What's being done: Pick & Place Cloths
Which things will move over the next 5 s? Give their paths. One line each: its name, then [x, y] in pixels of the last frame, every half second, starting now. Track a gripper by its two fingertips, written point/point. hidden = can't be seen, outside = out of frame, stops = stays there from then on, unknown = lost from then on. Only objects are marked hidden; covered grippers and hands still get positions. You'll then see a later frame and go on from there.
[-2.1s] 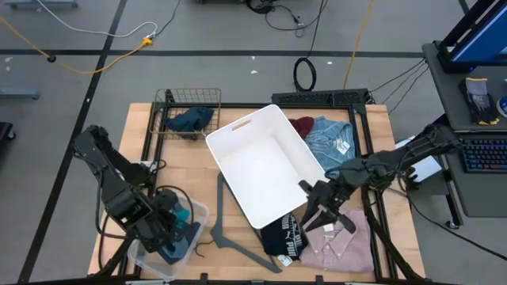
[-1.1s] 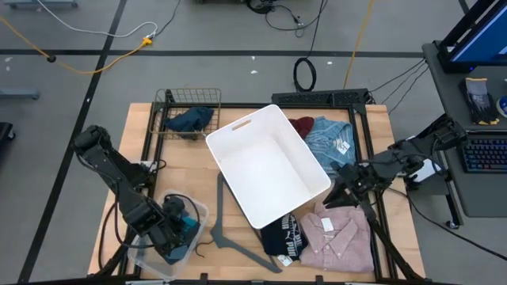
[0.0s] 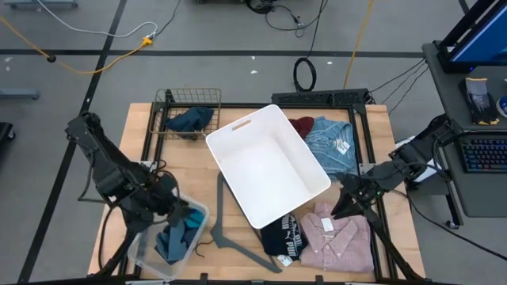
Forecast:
robot's left gripper: [189, 204]/[195, 210] [192, 186]/[195, 195] [191, 171]/[192, 185] stops
robot's right gripper: [334, 218]/[332, 215] [340, 236]/[340, 234] [343, 242]/[343, 242] [350, 243]/[350, 243] [350, 246]/[351, 238] [345, 246]/[348, 230] [341, 244]/[345, 229] [336, 248]/[339, 231] [341, 242]/[346, 230] [344, 238]/[345, 236] [339, 234]/[339, 233]

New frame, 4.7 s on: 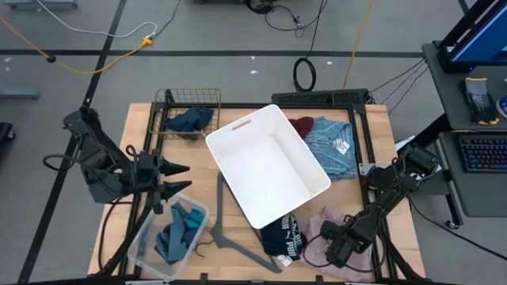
pink collared shirt: [337, 244] [328, 229] [330, 233] [330, 248] [328, 245] [320, 213] [304, 170] [277, 152] [260, 142] [257, 151] [257, 161]
robot's right gripper: [343, 237]/[344, 236] [335, 230]/[336, 229] [336, 235]/[336, 234] [338, 249]/[338, 248] [341, 248]/[340, 247] [359, 215]/[357, 214] [329, 174]/[328, 173] [286, 151]/[286, 150] [267, 144]/[267, 143] [260, 154]/[260, 153] [264, 160]/[266, 157]

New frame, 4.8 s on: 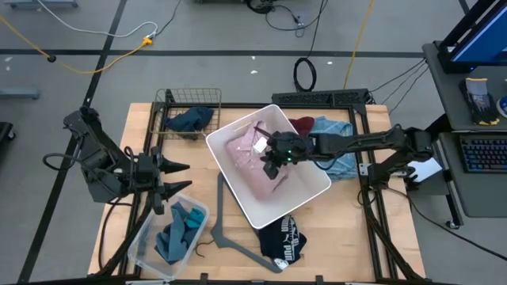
robot's right gripper: [261, 157]/[262, 156] [263, 161]/[266, 157] [255, 152]/[257, 147] [275, 162]/[275, 162] [305, 240]/[305, 240] [313, 254]/[313, 254] [309, 254]/[309, 250] [297, 254]/[301, 242] [290, 241]/[297, 230] [288, 241]/[295, 231] [289, 239]/[293, 233]

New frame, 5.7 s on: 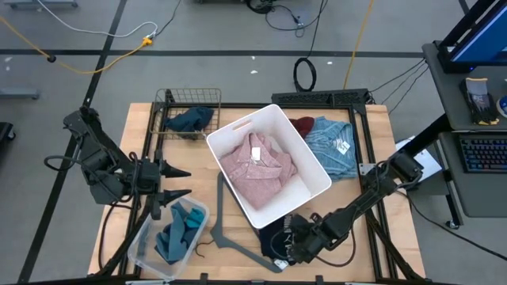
navy Puma underwear: [281, 240] [281, 240] [281, 240] [281, 239] [281, 239] [285, 244] [282, 237] [274, 191] [264, 164] [252, 160] [240, 155]
robot's left gripper: [192, 175]/[192, 191] [192, 175]/[192, 191] [192, 175]/[192, 191] [192, 175]/[192, 190] [192, 175]/[192, 190] [192, 175]/[192, 190] [193, 178]/[192, 194] [208, 167]/[209, 181] [216, 141]/[218, 152] [227, 132]/[229, 143] [241, 140]/[242, 154]
robot's right gripper: [295, 241]/[296, 240] [297, 251]/[301, 244] [286, 248]/[294, 236] [284, 246]/[293, 235] [289, 241]/[290, 240] [293, 246]/[294, 246] [294, 244]/[294, 244] [286, 194]/[286, 193] [275, 158]/[275, 157] [260, 152]/[260, 151] [249, 153]/[249, 152]

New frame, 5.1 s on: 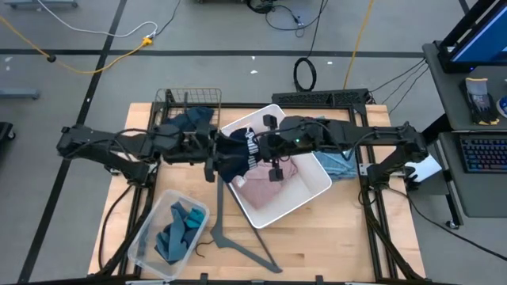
navy Puma underwear: [238, 154] [239, 152] [240, 154] [241, 159] [241, 164] [241, 165] [225, 144] [211, 124] [203, 115] [196, 105] [198, 109]
robot's left gripper: [244, 143]/[244, 156] [248, 152]/[246, 164] [246, 147]/[247, 160] [248, 148]/[250, 162] [250, 158]/[250, 160] [250, 159]/[250, 159] [231, 131]/[231, 131] [198, 97]/[198, 97] [186, 85]/[187, 85] [189, 84]/[189, 84] [198, 92]/[198, 92]
robot's right gripper: [248, 153]/[248, 152] [249, 144]/[249, 143] [249, 154]/[249, 153] [245, 160]/[245, 159] [246, 162]/[246, 161] [256, 170]/[254, 161] [275, 170]/[273, 158] [302, 159]/[302, 155] [323, 154]/[323, 153] [323, 162]/[323, 162] [324, 164]/[324, 164]

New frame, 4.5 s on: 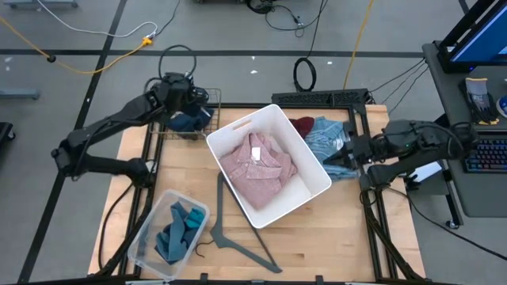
navy Puma underwear: [196, 105] [198, 109] [200, 112] stops
robot's left gripper: [189, 84]/[189, 84] [198, 92]/[198, 92] [199, 97]/[201, 97] [196, 108]/[206, 109] [199, 103]/[209, 103] [207, 111]/[212, 117] [215, 128]/[215, 140] [214, 133]/[214, 145] [214, 135]/[215, 149] stops
robot's right gripper: [323, 162]/[323, 162] [324, 164]/[324, 164] [324, 164]/[324, 164] [324, 164]/[324, 164] [324, 163]/[324, 163] [322, 160]/[322, 160] [331, 122]/[331, 122] [337, 121]/[337, 121] [333, 136]/[335, 135] [334, 135]/[341, 132] [332, 134]/[345, 131]

